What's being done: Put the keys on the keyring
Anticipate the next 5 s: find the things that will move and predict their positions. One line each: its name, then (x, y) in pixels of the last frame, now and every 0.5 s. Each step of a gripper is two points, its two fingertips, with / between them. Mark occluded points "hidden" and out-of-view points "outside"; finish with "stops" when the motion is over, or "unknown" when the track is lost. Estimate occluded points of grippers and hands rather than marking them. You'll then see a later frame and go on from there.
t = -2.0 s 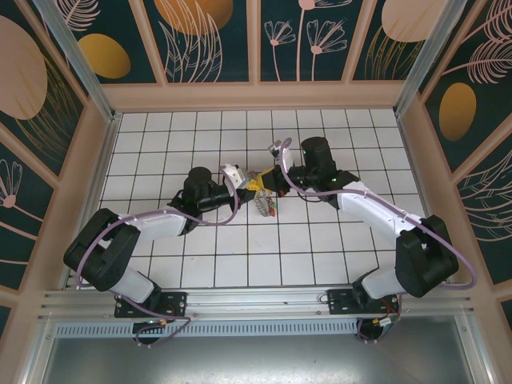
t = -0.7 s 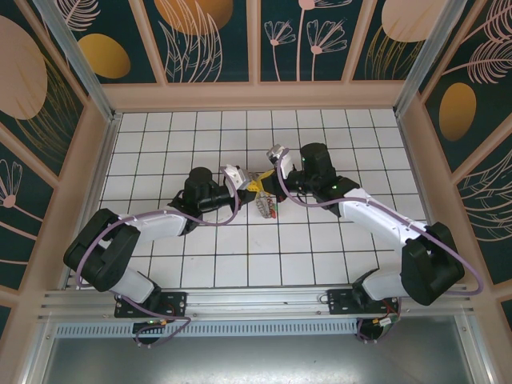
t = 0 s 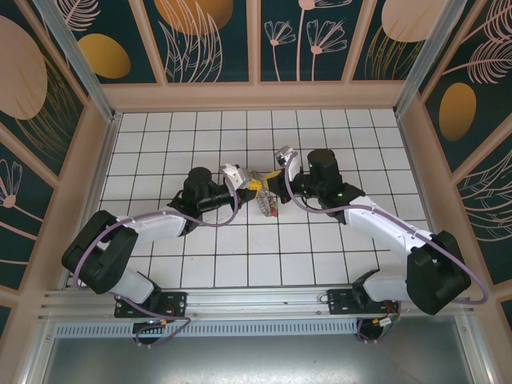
large metal keyring disc: (261, 194) (260, 194) (259, 194) (259, 194) (258, 194) (256, 192) (254, 190) (255, 192) (257, 194) (268, 198) (266, 204)
key with yellow tag: (266, 183) (264, 183) (258, 183) (258, 183) (259, 182) (260, 180) (261, 177) (268, 181) (276, 186) (287, 195) (288, 208)
key with red outlined tag: (274, 211) (274, 213) (273, 213) (273, 211) (271, 210) (272, 204) (273, 198) (275, 202) (277, 210) (282, 219) (277, 230)
red-headed key: (273, 202) (272, 203) (271, 203) (271, 202) (270, 202) (272, 197) (273, 193) (276, 193) (279, 195) (291, 206) (289, 216)
robot's left gripper: (261, 185)/(261, 186) (261, 187)/(261, 187) (260, 187)/(261, 187) (260, 186)/(260, 187) (257, 183)/(260, 187) (253, 185)/(257, 194) (227, 175)/(237, 183) (209, 172)/(221, 178) (214, 170)/(225, 176) (220, 169)/(230, 175) (221, 169)/(232, 175)
robot's right gripper: (265, 179)/(265, 179) (263, 179)/(263, 179) (257, 179)/(257, 179) (256, 179)/(256, 179) (259, 177)/(259, 176) (261, 174)/(261, 174) (258, 172)/(258, 172) (251, 171)/(252, 171) (270, 177)/(270, 177) (284, 185)/(285, 185) (286, 197)/(286, 197)

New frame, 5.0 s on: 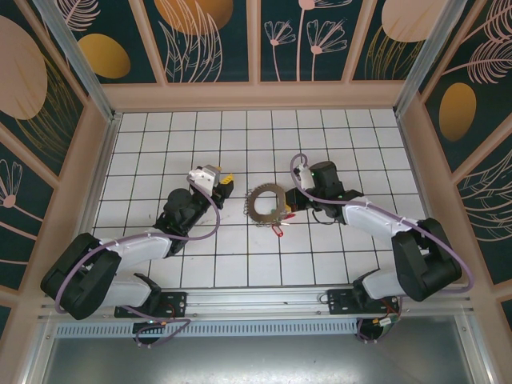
large metal keyring disc: (266, 204) (268, 205) (270, 207) (270, 207) (260, 210) (254, 212) stops
key with yellow tag: (288, 208) (293, 211) (299, 214) (301, 215) (293, 215) (288, 215) stops
key with red outlined tag: (277, 230) (278, 230) (279, 230) (280, 230) (273, 233) (268, 236) stops
red-headed key: (289, 216) (290, 216) (291, 216) (292, 216) (283, 219) (277, 222) stops
key with green tag: hidden hidden (274, 213) (274, 213) (267, 215) (262, 217) stops
robot's left gripper: (221, 169)/(232, 175) (221, 169)/(232, 175) (221, 169)/(232, 175) (220, 169)/(231, 175) (218, 169)/(229, 174) (216, 168)/(227, 173) (202, 166)/(229, 175) (178, 163)/(208, 166) (158, 163)/(189, 162) (142, 165)/(173, 161) (137, 165)/(168, 163)
robot's right gripper: (286, 197)/(286, 197) (291, 204)/(292, 204) (298, 201)/(302, 201) (291, 200)/(297, 201) (280, 204)/(284, 205) (277, 200)/(282, 200) (313, 171)/(330, 171) (351, 179)/(370, 183) (346, 173)/(363, 175) (345, 170)/(373, 174) (345, 171)/(372, 174)

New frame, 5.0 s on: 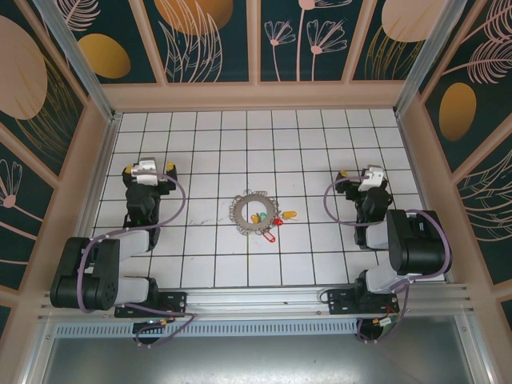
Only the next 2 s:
robot's left gripper: (137, 165)/(168, 163) (143, 174)/(172, 173) (136, 174)/(165, 170) stops

